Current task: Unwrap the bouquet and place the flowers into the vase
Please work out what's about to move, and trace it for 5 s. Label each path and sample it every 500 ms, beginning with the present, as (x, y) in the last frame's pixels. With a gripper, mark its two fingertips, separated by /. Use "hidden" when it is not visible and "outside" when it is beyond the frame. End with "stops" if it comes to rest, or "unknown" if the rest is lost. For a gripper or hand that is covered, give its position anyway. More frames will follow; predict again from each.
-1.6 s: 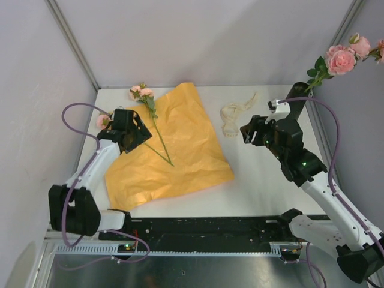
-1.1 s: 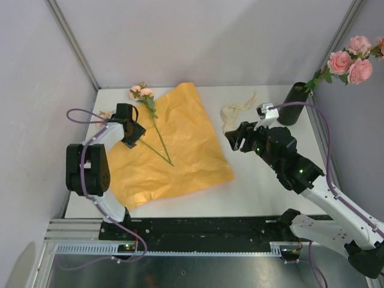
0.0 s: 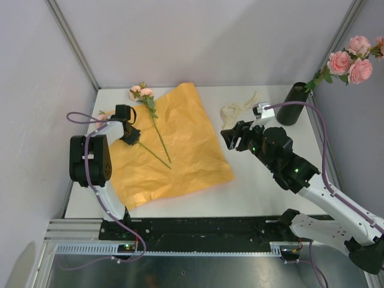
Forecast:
pink rose stem: (129, 137) (133, 127) (138, 116) (165, 121) (177, 117) (189, 114) (237, 82) (300, 52) (328, 40) (325, 42) (314, 65)
robot's left gripper: (136, 142)/(137, 140) (135, 133)/(135, 133) (138, 122)/(138, 122) (170, 142)/(170, 142) (176, 147)/(176, 147) (173, 146)/(180, 148) (164, 142)/(180, 146) (161, 140)/(177, 144) (159, 139)/(176, 143) (159, 139)/(175, 143) (150, 138)/(168, 140)
robot's right gripper: (222, 131)/(234, 128) (223, 130)/(235, 127) (212, 128)/(224, 127) (193, 129)/(203, 129) (177, 132)/(183, 133) (180, 128)/(180, 128) (227, 93)/(227, 93) (302, 55)/(302, 55) (336, 36)/(336, 36) (321, 48)/(321, 48) (307, 69)/(313, 71)

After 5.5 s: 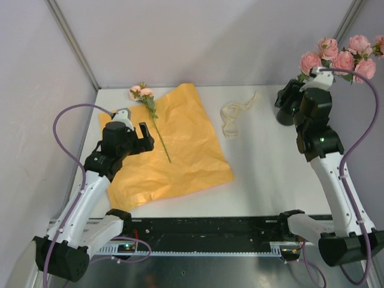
peach rose stem: (152, 117) (152, 117) (152, 117) (152, 117) (151, 117) (148, 119) (141, 104) (158, 120) (175, 127) (177, 123) (171, 118)
robot's left gripper: (132, 143)/(152, 139) (133, 136)/(150, 129) (148, 123)/(158, 118) (150, 129)/(157, 124) (153, 130)/(158, 127) (155, 129)/(155, 129) (148, 114)/(148, 114) (158, 133)/(158, 133) (173, 146)/(173, 146) (175, 145)/(175, 145) (176, 145)/(176, 145)
robot's right gripper: (281, 92)/(294, 95) (248, 123)/(269, 123) (248, 127)/(268, 125) (246, 127)/(266, 126) (248, 128)/(267, 127) (249, 128)/(268, 127) (240, 127)/(257, 127) (209, 130)/(220, 132) (182, 136)/(187, 139) (175, 135)/(178, 138) (173, 135)/(176, 137)

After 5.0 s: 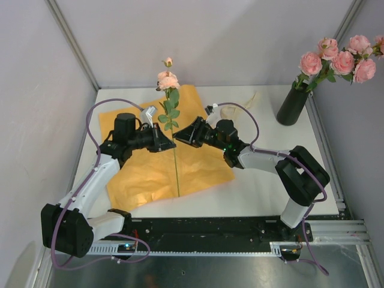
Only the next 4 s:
pink rose stem: (314, 67) (314, 67) (314, 67) (314, 67) (314, 66) (315, 64) (317, 62) stops
peach rose stem: (171, 118) (171, 118) (175, 120) (218, 91) (289, 45) (320, 36) (330, 35) (322, 46) (313, 65)
robot's left gripper: (176, 145)/(176, 145) (176, 145)/(176, 145) (178, 147)/(178, 147) (171, 146)/(183, 146) (167, 144)/(180, 145) (165, 143)/(179, 144) stops
robot's right gripper: (173, 135)/(176, 137) (173, 135)/(175, 137) (172, 135)/(172, 135) (205, 105)/(205, 105) (298, 51)/(298, 51) (324, 44)/(324, 44) (321, 45)/(321, 45) (309, 60)/(314, 59) (287, 72)/(310, 75)

